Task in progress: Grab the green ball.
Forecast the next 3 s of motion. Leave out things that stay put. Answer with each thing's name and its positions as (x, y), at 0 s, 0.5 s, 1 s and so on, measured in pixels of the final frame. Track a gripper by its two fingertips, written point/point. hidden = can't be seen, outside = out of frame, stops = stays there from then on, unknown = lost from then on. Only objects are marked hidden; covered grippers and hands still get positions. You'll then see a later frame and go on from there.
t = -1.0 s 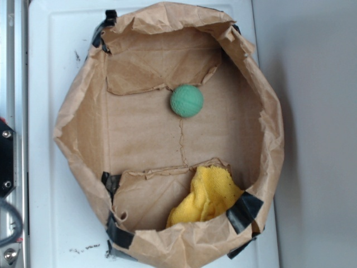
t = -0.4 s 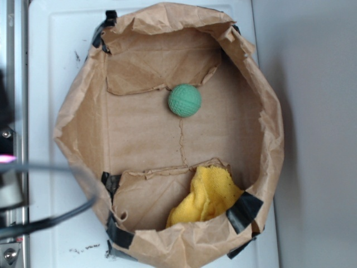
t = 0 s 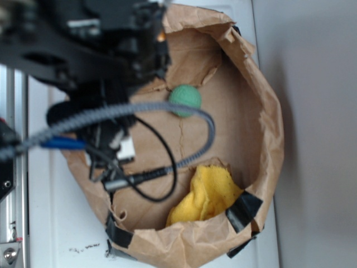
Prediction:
green ball: (185, 100) (185, 100) (185, 100) (185, 100) (188, 99) (192, 97) (196, 95)
black robot gripper: (122, 75)/(127, 152) (136, 87)/(143, 164) (150, 99)/(158, 176) (176, 87)/(179, 150) (193, 68)/(193, 126) (194, 74)/(195, 120) (197, 78)/(199, 114)

